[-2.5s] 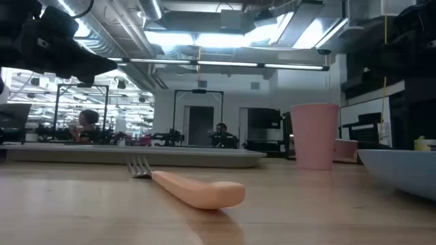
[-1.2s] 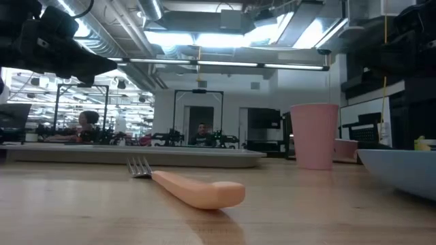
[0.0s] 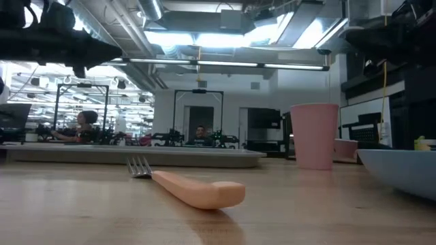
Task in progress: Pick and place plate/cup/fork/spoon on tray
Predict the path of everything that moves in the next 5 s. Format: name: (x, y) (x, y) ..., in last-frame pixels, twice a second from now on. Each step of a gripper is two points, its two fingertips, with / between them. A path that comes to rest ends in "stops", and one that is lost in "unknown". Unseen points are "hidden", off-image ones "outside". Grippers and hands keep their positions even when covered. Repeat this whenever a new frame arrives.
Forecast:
pink cup: (314, 135) (314, 135) (314, 135) (314, 135) (314, 135) (314, 135) (314, 135) (314, 135) (314, 135) (277, 99) (239, 62)
robot's left gripper: (122, 54)/(123, 53) (122, 66)/(122, 64) (121, 57)/(121, 55) (122, 59)/(122, 57) (122, 59)/(122, 58) (122, 59)/(122, 58) (122, 61)/(122, 59) stops
robot's right gripper: (347, 35)/(346, 36) outside outside (316, 3)/(316, 3) (313, 23)/(312, 24) (312, 33)/(311, 34) (322, 52)/(321, 59) (327, 79)/(322, 86) (328, 105)/(319, 108) (313, 125)/(310, 125) (236, 21)/(236, 21)

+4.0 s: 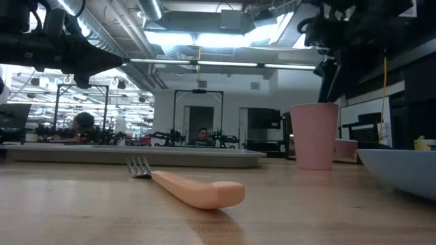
pink cup: (314, 135) (277, 99) (239, 62) (202, 26) (219, 109) (222, 126) stops
robot's right gripper: (328, 105)/(319, 108) (313, 125)/(310, 125) (236, 21)/(236, 21) (196, 25)/(196, 25) (213, 102)/(213, 102) (215, 116)/(215, 116) stops

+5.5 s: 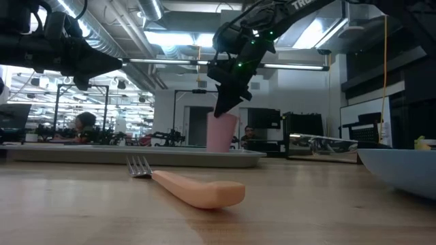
blue plate: (411, 171) (411, 171) (411, 171) (411, 171) (411, 171) (411, 171) (411, 171) (411, 171) (380, 160) (302, 131) (225, 102)
robot's right gripper: (215, 117)/(216, 117) (215, 116)/(217, 117) (213, 104)/(216, 105) (237, 95)/(241, 101) (286, 86)/(288, 91) (395, 122)/(395, 128) (431, 144)/(428, 149) outside outside (362, 124)/(362, 124) (258, 78)/(259, 78)

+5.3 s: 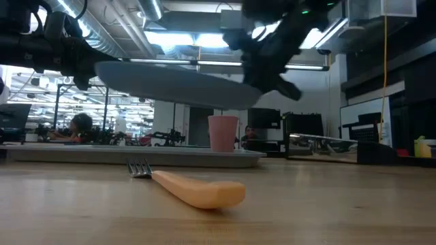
blue plate: (178, 85) (159, 110) (141, 135) (140, 138) (139, 138) (137, 138) (133, 137) (127, 140) (122, 144) stops
robot's right gripper: (233, 106)/(234, 106) (203, 122)/(203, 122) (194, 135)/(194, 135) (191, 134)/(193, 135) (190, 134)/(193, 135) (188, 132)/(190, 133) (183, 128)/(186, 129) (178, 123)/(183, 126) (176, 120)/(181, 123) (189, 106)/(195, 108) (246, 70)/(250, 73)

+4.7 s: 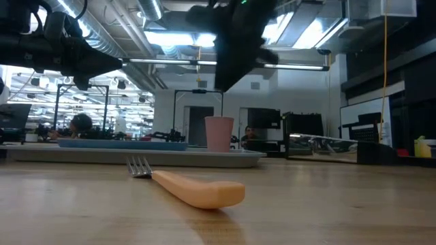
robot's left gripper: (122, 65)/(122, 64) (122, 65)/(122, 64) (122, 65)/(122, 64) (122, 65)/(122, 64) (113, 7)/(111, 5) outside (136, 4)/outside (16, 27)/(13, 19) (110, 139)/(111, 136) (146, 158)/(147, 154) (195, 110)/(196, 105)
robot's right gripper: (217, 89)/(223, 91) (268, 66)/(270, 71) (315, 64)/(313, 70) (318, 58)/(315, 64) (318, 60)/(315, 65) (318, 60)/(315, 65) (318, 60)/(315, 65) (318, 63)/(315, 68) (318, 63)/(316, 68) (320, 73)/(317, 77) (321, 78)/(318, 83)

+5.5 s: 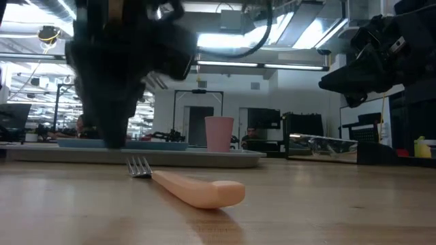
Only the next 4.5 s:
fork with orange handle: (191, 186) (191, 186) (191, 186) (193, 186) (198, 186) (201, 186) (201, 186) (220, 185) (269, 183) (269, 183)
robot's left gripper: (119, 148)/(119, 148) (179, 89)/(179, 89) (147, 132)/(147, 132) (140, 178)/(140, 178) (193, 169)/(193, 169) (167, 166)/(167, 166) (187, 168)/(187, 168) (185, 175)/(185, 175) (236, 149)/(236, 149) (213, 164)/(213, 164)
robot's right gripper: (321, 79)/(318, 84) (321, 79)/(318, 84) (321, 79)/(318, 84) (322, 81)/(319, 85) (322, 82)/(319, 87) (324, 92)/(322, 96) (325, 93)/(322, 97) (325, 94)/(323, 98) (326, 97)/(323, 101) (327, 99)/(324, 103)

